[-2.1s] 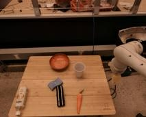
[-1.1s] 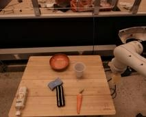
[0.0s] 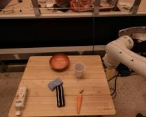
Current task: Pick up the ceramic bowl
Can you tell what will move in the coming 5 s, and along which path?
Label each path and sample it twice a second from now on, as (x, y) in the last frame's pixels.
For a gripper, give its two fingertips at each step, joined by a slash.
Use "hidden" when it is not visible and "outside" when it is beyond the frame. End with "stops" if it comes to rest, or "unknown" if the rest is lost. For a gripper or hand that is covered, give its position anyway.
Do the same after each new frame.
robot's right gripper: (108, 78)/(103, 62) (104, 76)/(98, 60) (100, 73)/(92, 58) (97, 70)/(88, 56) (94, 67)/(84, 54) (92, 65)/(81, 52) (91, 63)/(79, 51) (90, 62)/(78, 50) (89, 60)/(76, 50) (87, 59)/(74, 49) (85, 59)/(73, 49)

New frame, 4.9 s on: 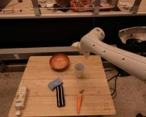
robot's right gripper: (85, 59)/(73, 49) (84, 58)/(71, 49) (81, 58)/(69, 50) (79, 58)/(66, 51) (77, 59)/(65, 52) (76, 59)/(64, 53) (75, 60)/(63, 55) (74, 62)/(62, 57) (72, 63)/(61, 59) (71, 64)/(60, 60) (70, 66)/(59, 61)

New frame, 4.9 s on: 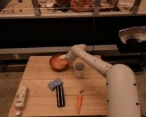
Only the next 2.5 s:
reddish-brown ceramic bowl: (59, 62) (59, 62) (59, 62) (56, 63) (54, 64) (54, 64)
robot's right gripper: (70, 66)/(59, 61) (69, 67)/(58, 62) (67, 67)/(60, 64) (64, 67)/(62, 67) (63, 65)/(62, 65) (63, 65)/(62, 65)

